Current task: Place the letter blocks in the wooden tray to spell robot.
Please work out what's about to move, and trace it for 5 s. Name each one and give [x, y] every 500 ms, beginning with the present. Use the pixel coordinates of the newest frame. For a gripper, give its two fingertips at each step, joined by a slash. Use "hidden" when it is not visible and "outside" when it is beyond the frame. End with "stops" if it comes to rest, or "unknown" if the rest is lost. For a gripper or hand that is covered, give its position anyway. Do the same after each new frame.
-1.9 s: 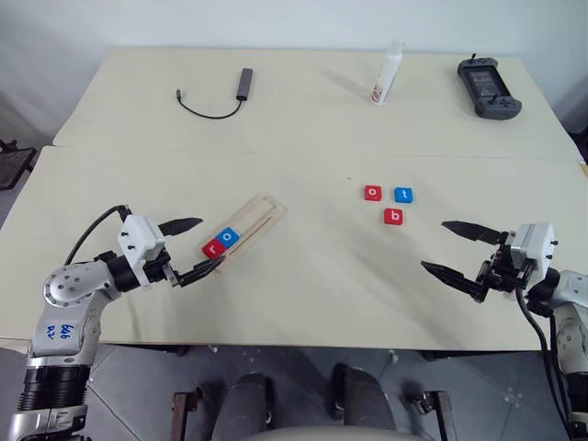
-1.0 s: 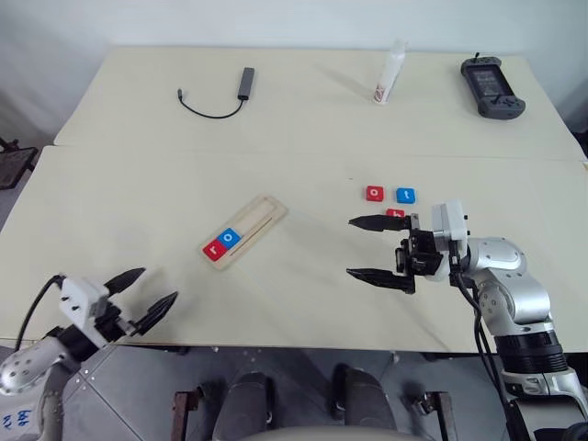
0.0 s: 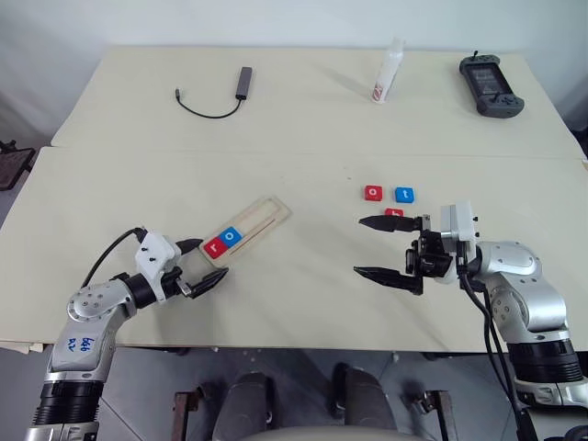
wooden tray: [244, 232] [246, 231] [283, 240] [329, 261] [343, 270] stops
red letter r block: [216, 247] [216, 245] [247, 249] [291, 259] [305, 262] stops
blue letter o block: [231, 237] [231, 236] [265, 242] [310, 258] [325, 264] stops
red letter b block: [394, 217] [395, 217] [397, 217] [396, 217] [393, 216] [388, 215] [391, 215] [392, 215] [393, 213] [410, 219] [422, 254]
left gripper: [204, 240]/[229, 268] [208, 236]/[231, 262] [244, 236]/[259, 267] [291, 245]/[296, 281] [288, 237]/[291, 276] [260, 231]/[268, 272] [244, 236]/[260, 276] [245, 236]/[263, 275] [248, 235]/[265, 275] [260, 236]/[275, 278] [274, 239]/[284, 282]
right gripper: [358, 221]/[353, 268] [359, 224]/[353, 271] [382, 234]/[373, 280] [430, 260]/[413, 303] [479, 279]/[449, 312] [486, 243]/[450, 268] [429, 185]/[399, 206] [417, 190]/[386, 204] [407, 202]/[383, 210] [421, 219]/[402, 223] [433, 256]/[413, 259]

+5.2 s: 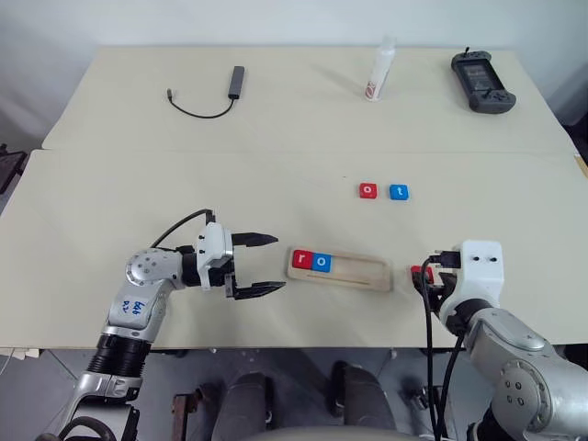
red letter b block: [422, 275] [425, 277] [424, 277] [402, 274] [356, 265] [345, 265] [348, 266] [349, 266] [347, 266] stops
blue letter t block: [399, 192] [403, 193] [404, 193] [404, 193] [407, 195] [409, 195] [410, 195] [410, 196] [407, 194] [404, 193] [401, 192]
left gripper: [278, 240]/[286, 283] [275, 243]/[282, 287] [275, 246]/[282, 291] [273, 249]/[280, 294] [272, 247]/[281, 293] [269, 244]/[280, 288] [264, 240]/[276, 283] [255, 234]/[269, 275] [256, 233]/[271, 273] stops
right gripper: [434, 277]/[413, 278] [445, 258]/[424, 287] [423, 266]/[421, 297] [402, 263]/[400, 285] [356, 254]/[354, 275] [370, 249]/[361, 273] [413, 240]/[394, 269] [475, 252]/[442, 279] [453, 228]/[421, 252] [431, 204]/[400, 225] [407, 185]/[377, 201]

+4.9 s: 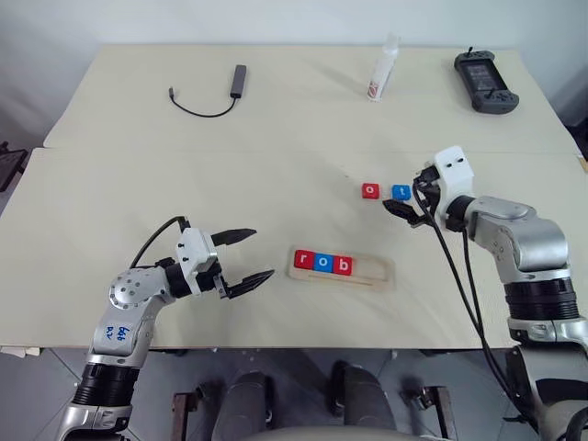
red letter o block: [370, 191] [370, 191] [367, 189] [415, 228] [425, 275] [427, 277] [423, 270] [399, 263] [367, 272] stops
left gripper: [257, 232]/[275, 270] [257, 232]/[275, 270] [257, 231]/[275, 270] [273, 232]/[287, 274] [285, 232]/[294, 276] [283, 235]/[292, 278] [282, 237]/[292, 281] stops
right gripper: [413, 185]/[383, 203] [383, 188]/[353, 194] [379, 189]/[357, 192] [428, 229]/[407, 232] [441, 269]/[411, 270] [451, 256]/[429, 286] [424, 255]/[418, 284] [398, 251]/[395, 274] [366, 256]/[362, 283] [382, 261]/[377, 293] [364, 277]/[362, 280]

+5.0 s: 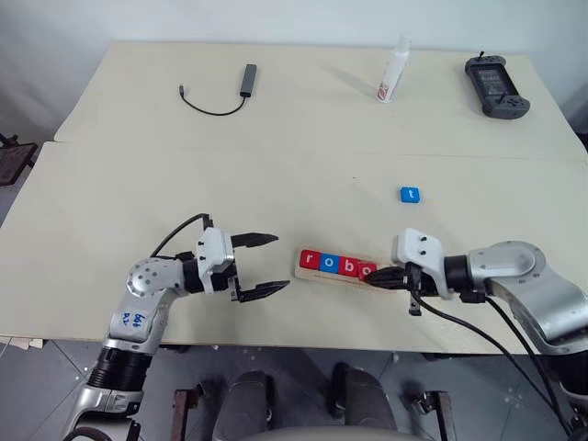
blue letter t block: [410, 195] [410, 195] [410, 195] [410, 195] [410, 195] [406, 194] [402, 193] [410, 205] [421, 233] [433, 262] [433, 267]
left gripper: [278, 238]/[290, 281] [277, 240]/[289, 283] [279, 237]/[291, 281] [280, 235]/[292, 278] [277, 234]/[289, 277] [272, 230]/[284, 271] [271, 224]/[284, 265] [273, 225]/[287, 266] [279, 226]/[292, 267] [285, 227]/[298, 269] [285, 229]/[296, 272]
right gripper: [364, 277]/[362, 280] [361, 274]/[359, 278] [363, 274]/[361, 278] [365, 275]/[363, 278] [414, 263]/[404, 273] [487, 236]/[458, 257] [466, 205]/[431, 224] [436, 195]/[404, 204] [441, 229]/[413, 235] [446, 263]/[423, 267] [442, 261]/[420, 273]

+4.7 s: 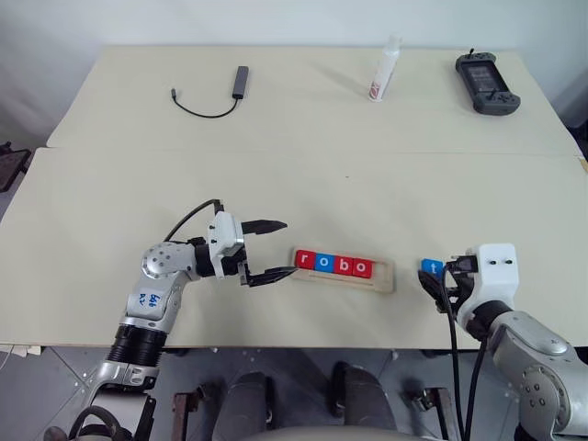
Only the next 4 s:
blue letter t block: [432, 267] [433, 267] [423, 268] [396, 268] [386, 273] stops
left gripper: [288, 225]/[299, 268] [284, 231]/[294, 274] [281, 235]/[291, 278] [279, 237]/[290, 280] [279, 237]/[291, 280] [279, 238]/[291, 281] [279, 236]/[291, 279] [268, 236]/[279, 279] [242, 236]/[254, 279]
right gripper: [446, 269]/[418, 272] [439, 255]/[421, 274] [424, 249]/[413, 275] [394, 255]/[388, 277] [385, 256]/[378, 288] [391, 275]/[388, 290] [385, 282]/[383, 286] [405, 272]/[401, 284] [444, 255]/[434, 290]

